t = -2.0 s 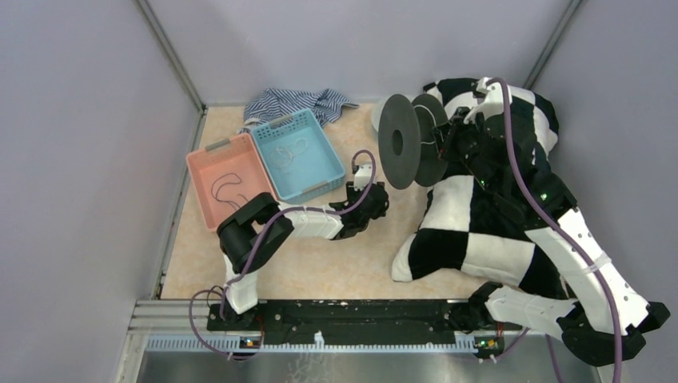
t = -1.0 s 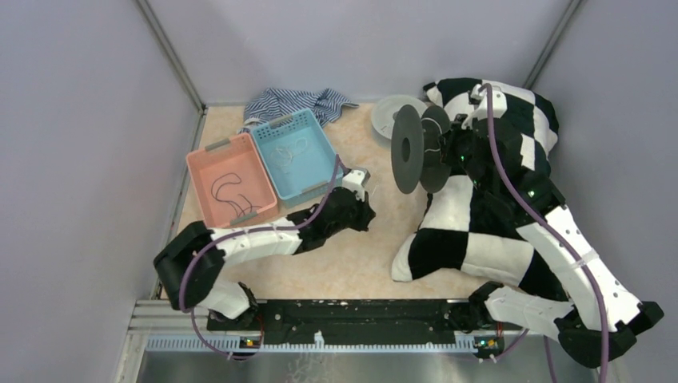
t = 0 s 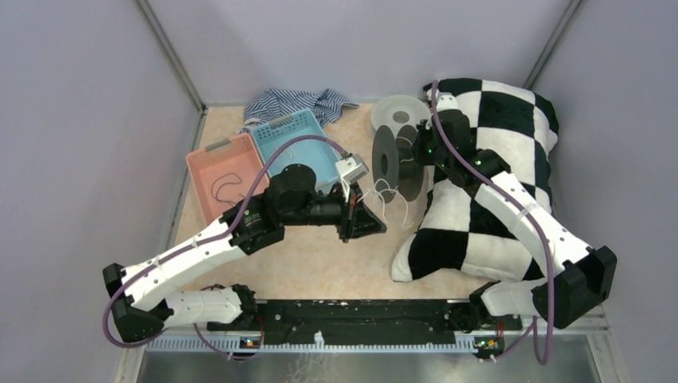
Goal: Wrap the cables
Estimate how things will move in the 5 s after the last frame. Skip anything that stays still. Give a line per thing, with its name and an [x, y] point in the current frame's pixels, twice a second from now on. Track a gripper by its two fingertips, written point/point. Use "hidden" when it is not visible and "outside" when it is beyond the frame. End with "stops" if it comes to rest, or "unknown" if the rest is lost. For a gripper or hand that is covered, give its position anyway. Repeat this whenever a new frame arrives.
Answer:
dark grey spool: [398, 164] [393, 184] [397, 199] [406, 186] [424, 161] [418, 149] [410, 137] [412, 129] [425, 112] [434, 99] [434, 96]
thin white cable: [395, 189] [381, 152] [388, 154] [403, 159] [422, 151] [414, 148] [405, 144] [397, 148] [420, 129] [433, 114] [443, 108]
robot's left gripper: [386, 227]/[386, 227] [395, 123]/[395, 123] [387, 108]/[387, 108] [381, 121]/[381, 121] [380, 139]/[380, 139] [382, 157]/[382, 157] [363, 156]/[371, 159] [355, 167]/[365, 173] [352, 188]/[362, 197] [355, 204]/[364, 221] [355, 184]/[365, 204]
robot's right gripper: [413, 148]/[414, 148] [405, 165]/[406, 165] [409, 179]/[410, 179] [421, 165]/[422, 164] [446, 145]/[446, 145] [439, 132]/[440, 132] [430, 122]/[431, 122] [435, 114]/[435, 114] [452, 100]/[453, 100] [468, 81]/[468, 81] [461, 84]/[462, 84]

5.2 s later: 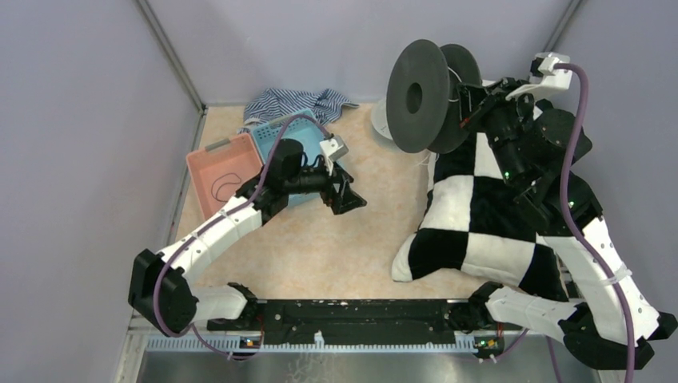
dark grey spool: [433, 96] [429, 92] [424, 93] [424, 95] [427, 95] [425, 98] [419, 110] [415, 128] [409, 144] [403, 157] [399, 171]
thin white cable: [446, 107] [449, 94] [445, 93] [446, 95] [448, 95] [444, 97] [431, 116] [417, 154] [411, 178] [415, 185] [414, 183]
robot's left gripper: [354, 181]/[366, 202] [360, 184]/[374, 212] [369, 182]/[382, 211] [374, 181]/[384, 206] [376, 191]/[381, 202] [379, 198]/[379, 198] [391, 243]/[391, 243] [392, 271]/[392, 271] [404, 280]/[404, 280] [418, 250]/[418, 250] [416, 174]/[416, 174]
robot's right gripper: [463, 82]/[463, 83] [463, 73]/[464, 73] [454, 77]/[454, 77] [454, 77]/[455, 77] [461, 78]/[462, 78] [463, 78]/[464, 78] [431, 98]/[432, 98] [430, 111]/[431, 111] [424, 127]/[424, 127] [416, 148]/[416, 148] [411, 154]/[412, 154]

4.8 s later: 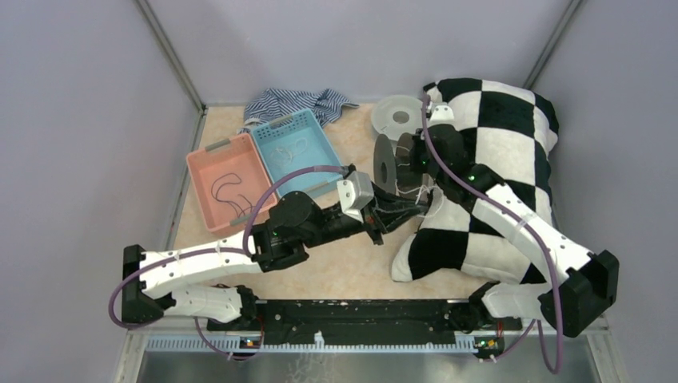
dark grey spool: [398, 166] [399, 181] [400, 191] [407, 194] [412, 178] [413, 153] [413, 127] [406, 124] [398, 139] [398, 147] [398, 156]
thin white cable: [417, 190] [408, 169] [398, 158] [397, 157] [412, 153] [418, 136] [423, 120] [418, 122] [407, 138] [407, 146] [407, 153]
robot's left gripper: [426, 203]/[426, 203] [405, 146]/[405, 146] [378, 116]/[378, 116] [359, 123]/[359, 123] [353, 136]/[353, 136] [354, 169]/[354, 169] [363, 192]/[363, 192] [395, 215]/[395, 215] [406, 193]/[406, 193] [409, 172]/[409, 172] [405, 159]/[407, 161]
robot's right gripper: [411, 152]/[412, 152] [410, 161]/[411, 161] [412, 169]/[412, 169] [419, 174]/[420, 174] [435, 153]/[435, 153] [453, 116]/[453, 116] [441, 101]/[441, 101] [428, 102]/[428, 102] [408, 133]/[408, 133] [405, 149]/[406, 149] [406, 156]/[406, 156]

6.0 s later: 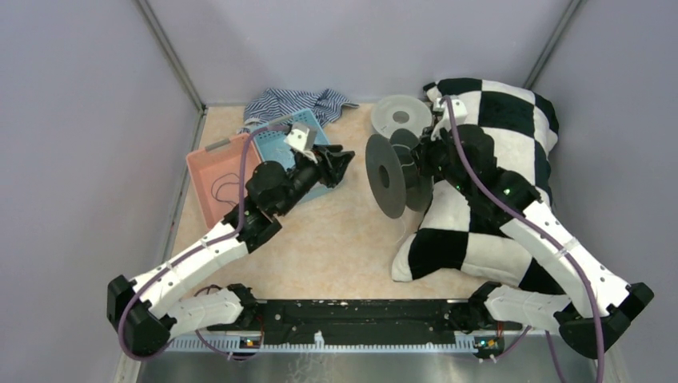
dark grey spool: [398, 173] [403, 131] [402, 132] [400, 132] [400, 133] [399, 133] [398, 134] [400, 141] [390, 149] [382, 168] [385, 190]
thin white cable: [407, 168] [416, 115] [414, 115] [413, 115] [412, 116] [411, 116] [411, 117] [409, 126] [393, 143] [382, 167] [383, 173]
robot's left gripper: [342, 146]/[353, 152] [334, 166]/[354, 179] [346, 178]/[364, 193] [350, 183]/[366, 198] [354, 184]/[369, 201] [360, 183]/[374, 200] [371, 187]/[371, 187] [361, 190]/[361, 190] [366, 218]/[366, 218] [355, 166]/[355, 166] [360, 94]/[360, 94]
robot's right gripper: [412, 149]/[413, 149] [422, 104]/[423, 104] [418, 107]/[418, 106] [418, 107]/[418, 107] [417, 107]/[418, 107] [416, 108]/[417, 107] [416, 108]/[416, 108] [416, 115]/[417, 114] [400, 124]/[400, 124] [391, 148]/[391, 148] [391, 166]/[391, 166]

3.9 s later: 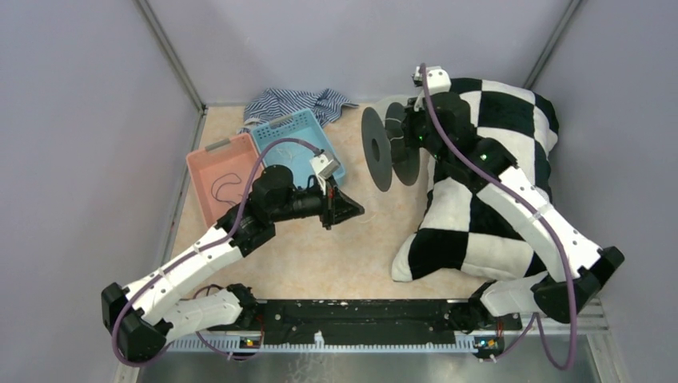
dark grey spool: [391, 146] [381, 165] [385, 188] [390, 197] [395, 192] [402, 155] [402, 123] [399, 128] [397, 133] [398, 148] [399, 182]
thin white cable: [395, 139] [381, 166] [383, 173] [377, 168] [381, 159] [410, 138] [414, 115] [406, 123] [399, 131] [399, 148] [399, 182]
robot's left gripper: [364, 210]/[364, 210] [358, 183]/[358, 183] [361, 103]/[361, 103] [342, 74]/[342, 74] [345, 104]/[345, 104] [348, 143]/[348, 143] [374, 166]/[374, 166] [381, 172]/[381, 172] [385, 178]/[385, 178] [385, 189]/[385, 189] [385, 206]/[385, 206]
robot's right gripper: [403, 123]/[404, 123] [391, 141]/[391, 141] [391, 165]/[392, 165] [398, 179]/[399, 178] [403, 166]/[404, 165] [424, 127]/[424, 127] [423, 99]/[424, 99] [405, 105]/[406, 105] [411, 116]/[412, 116] [413, 132]/[413, 132] [410, 165]/[411, 165]

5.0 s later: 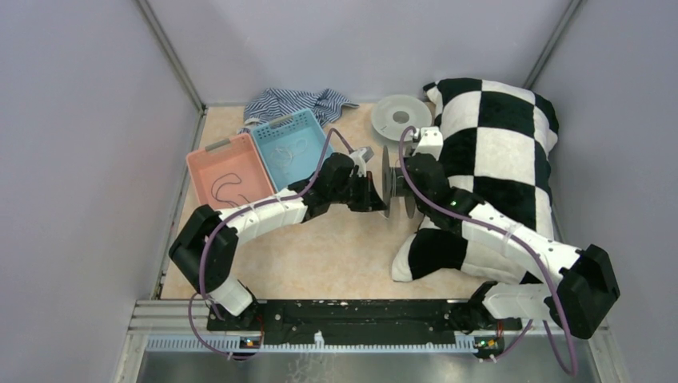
dark grey spool: [399, 182] [403, 196] [392, 177] [385, 133] [383, 136] [387, 171] [390, 179] [392, 187] [402, 199] [409, 187] [408, 170]
thin white cable: [399, 182] [401, 194] [393, 171] [393, 117] [395, 114] [395, 148] [391, 152] [387, 155] [403, 162] [417, 157] [417, 140]
robot's left gripper: [385, 206]/[385, 206] [383, 198]/[389, 198] [366, 176]/[378, 183] [337, 178]/[357, 192] [319, 144]/[346, 164] [314, 155]/[334, 182] [316, 160]/[329, 188] [318, 160]/[329, 189] [323, 156]/[331, 186] [322, 142]/[337, 161] [328, 144]/[343, 157]
robot's right gripper: [410, 165]/[411, 165] [411, 176]/[411, 176] [402, 165]/[403, 165] [404, 105]/[405, 105] [403, 117]/[403, 117] [405, 156]/[405, 155] [408, 142]/[409, 142] [400, 152]/[400, 152] [413, 170]/[413, 170] [437, 162]/[437, 162] [455, 135]/[456, 135]

